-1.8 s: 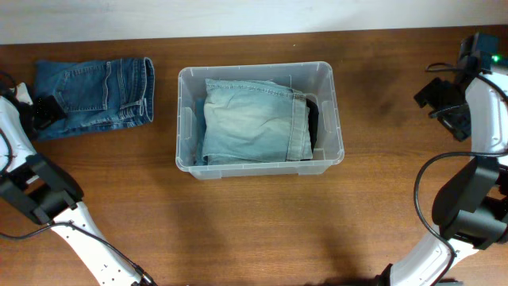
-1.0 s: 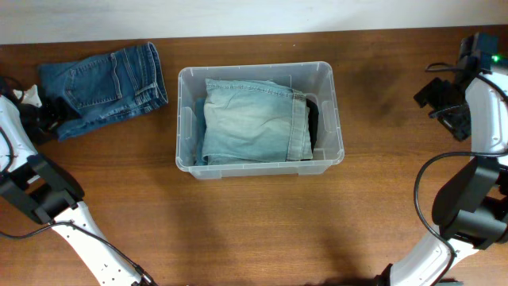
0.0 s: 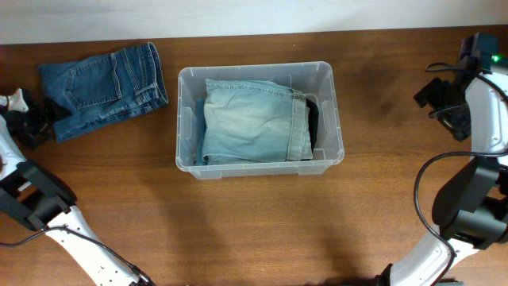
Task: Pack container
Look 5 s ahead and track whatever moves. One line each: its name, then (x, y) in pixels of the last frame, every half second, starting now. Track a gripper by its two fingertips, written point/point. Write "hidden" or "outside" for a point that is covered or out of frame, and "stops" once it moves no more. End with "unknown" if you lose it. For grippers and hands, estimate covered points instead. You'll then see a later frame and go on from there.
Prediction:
folded dark blue jeans: (102, 90) (103, 89) (111, 82) (111, 82) (98, 69) (123, 51) (220, 65) (302, 68) (316, 73) (314, 81) (312, 88)
robot's left gripper: (54, 134)/(72, 112) (64, 125)/(79, 105) (80, 118)/(84, 113) (83, 115)/(84, 114) (65, 74)/(67, 72) (83, 10)/(86, 10) (209, 18)/(212, 19) (300, 35)/(304, 38) (332, 38)/(336, 41) (337, 45)/(340, 47) (304, 63)/(307, 65)

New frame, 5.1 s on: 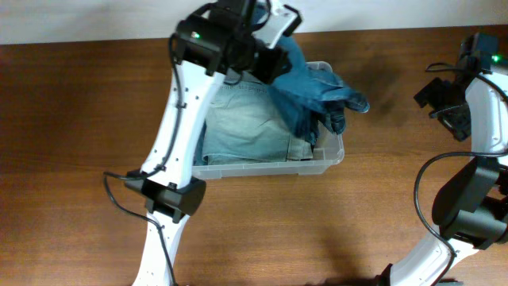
folded dark blue jeans: (311, 90) (283, 98) (268, 101) (263, 101) (258, 103) (252, 110) (247, 114) (247, 114) (247, 115) (250, 117) (258, 119)
robot's left gripper: (290, 65)/(293, 67) (241, 83)/(245, 84) (224, 98)/(233, 99) (215, 100)/(217, 100) (214, 99)/(217, 99) (205, 116)/(208, 116) (177, 112)/(217, 113) (195, 86)/(195, 86) (201, 100)/(201, 100) (216, 104)/(216, 104) (236, 109)/(236, 109)

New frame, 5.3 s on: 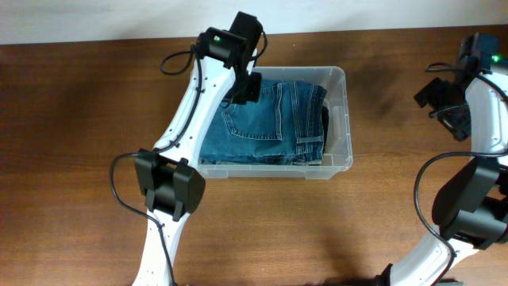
robot's left gripper: (246, 101)/(246, 101) (285, 119)/(285, 119) (301, 118)/(301, 118) (307, 107)/(307, 107) (309, 102)/(309, 102) (259, 86)/(259, 86) (210, 107)/(210, 107) (211, 132)/(211, 132) (216, 147)/(216, 147) (214, 112)/(214, 112) (210, 117)/(210, 117)

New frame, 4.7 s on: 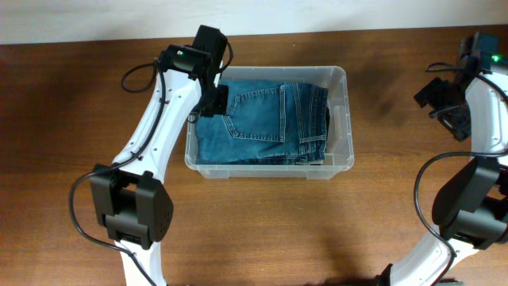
robot's left gripper: (209, 112)/(209, 112) (213, 113)/(213, 113) (220, 113)/(220, 113) (210, 122)/(210, 122) (211, 132)/(211, 132) (215, 128)/(215, 128) (255, 101)/(255, 101) (291, 112)/(291, 112) (291, 96)/(306, 100) (233, 57)/(276, 67) (130, 67)/(185, 67)

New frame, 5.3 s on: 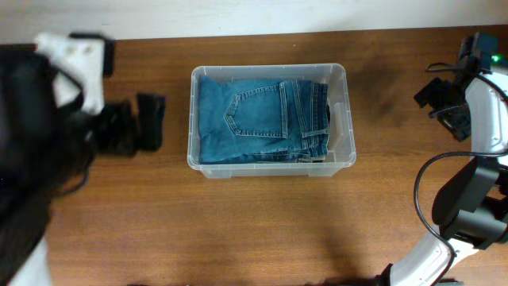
robot's left gripper: (106, 95)/(168, 97) (65, 197)/(130, 196) (136, 224)/(178, 216) (147, 186)/(192, 197) (151, 184)/(193, 196) (147, 179)/(190, 190) (129, 181)/(173, 185) stops
robot's right gripper: (425, 106)/(453, 134) (425, 106)/(454, 134) (425, 106)/(453, 134) (425, 106)/(454, 134) (425, 106)/(453, 134) (425, 106)/(453, 134) (425, 106)/(453, 134) (425, 106)/(453, 134) (425, 106)/(453, 134) (424, 106)/(453, 133) (384, 52)/(422, 73)

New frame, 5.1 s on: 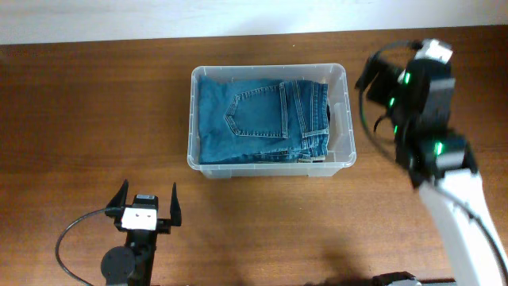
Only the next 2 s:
robot's right gripper: (371, 59)/(412, 75) (384, 131)/(427, 141) (375, 159)/(417, 163) (363, 169)/(403, 170) (359, 172)/(400, 172)

